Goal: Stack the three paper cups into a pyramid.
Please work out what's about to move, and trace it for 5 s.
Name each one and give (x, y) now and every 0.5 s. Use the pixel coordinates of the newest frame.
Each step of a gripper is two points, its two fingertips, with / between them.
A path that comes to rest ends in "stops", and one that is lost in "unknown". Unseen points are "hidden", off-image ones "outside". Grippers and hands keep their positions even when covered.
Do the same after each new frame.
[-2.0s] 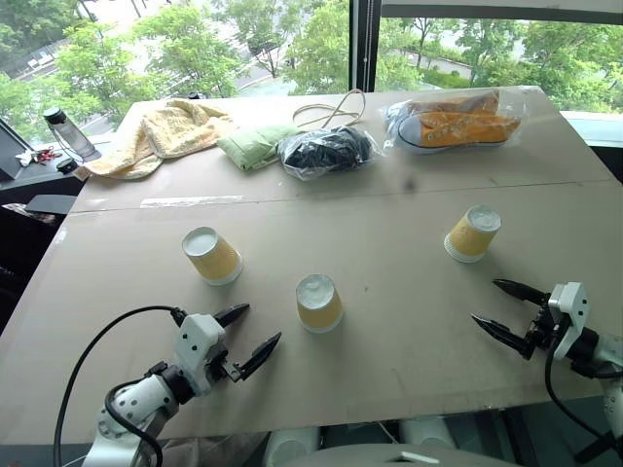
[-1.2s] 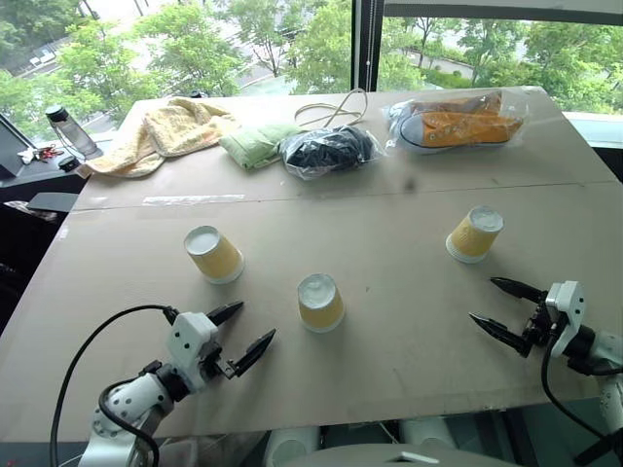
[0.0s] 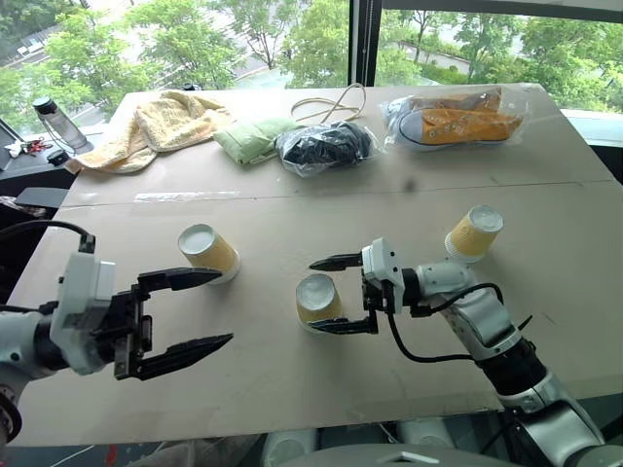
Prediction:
yellow paper cup: (319, 304) (316, 303) (333, 256) (339, 238) (341, 233) (342, 232) (342, 232) (342, 232) (342, 232) (332, 234) (332, 234)
yellow paper cup: (473, 234) (473, 234) (473, 234) hidden hidden (472, 233) (471, 230) (470, 228) (385, 212) (372, 238) (374, 242)
left gripper: (223, 273)/(234, 336) (224, 269)/(236, 329) (241, 256)/(257, 309) (258, 238)/(278, 281) (283, 221)/(307, 259) (303, 212)/(327, 251) (310, 215)/(333, 256) (317, 218)/(338, 261) (315, 227)/(337, 269) (302, 230)/(326, 271) (283, 217)/(314, 249)
right gripper: (307, 323)/(309, 267) (304, 313)/(305, 275) (319, 256)/(329, 228) (340, 228)/(359, 198) (369, 211)/(398, 174) (416, 206)/(451, 175) (439, 211)/(470, 190) (461, 217)/(490, 204) (374, 203)/(400, 188) (361, 233)/(385, 212) (352, 236)/(382, 207)

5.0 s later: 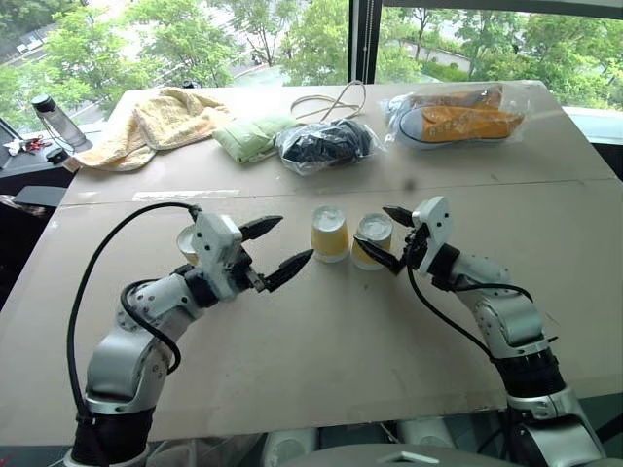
yellow paper cup: (211, 255) (213, 253) (216, 247) (219, 241) (223, 231) (221, 232) (217, 236) (217, 236) (217, 236) (217, 233) (329, 154)
left gripper: (283, 217)/(314, 249) (211, 216)/(264, 226) (169, 235)/(223, 232) (165, 231)/(220, 227) (181, 212)/(233, 214) (185, 211)/(234, 212) (186, 220)/(229, 218) (173, 218)/(219, 216) (186, 223)/(230, 219) (186, 221)/(227, 215) (311, 119)/(345, 141)
right gripper: (352, 236)/(382, 207) (376, 254)/(396, 209) (397, 279)/(408, 226) (400, 283)/(412, 229) (398, 281)/(410, 228) (396, 282)/(409, 229) (394, 282)/(408, 229) (390, 283)/(404, 231) (390, 283)/(404, 231) (389, 283)/(403, 230) (418, 272)/(435, 222)

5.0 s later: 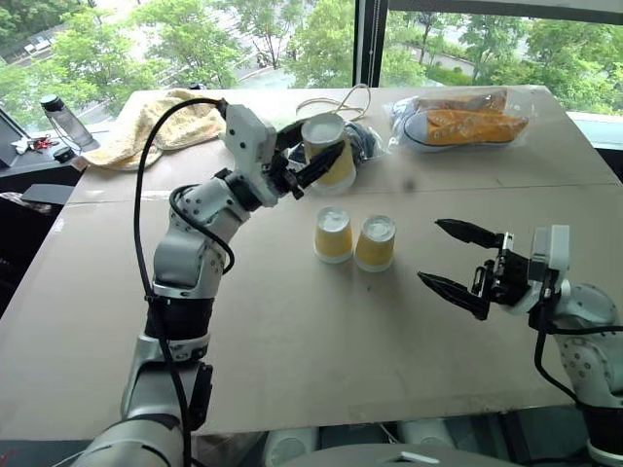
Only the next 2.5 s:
yellow paper cup: (329, 154) (374, 200) (364, 198) (359, 201) stops
left gripper: (311, 119)/(345, 141) (370, 161)/(390, 194) (361, 162)/(381, 194) (357, 165)/(377, 199) (352, 164)/(372, 207) (328, 179)/(348, 221)
right gripper: (418, 272)/(435, 222) (435, 269)/(458, 220) (433, 262)/(457, 214) (433, 266)/(456, 217) (435, 271)/(457, 223) (441, 275)/(462, 228)

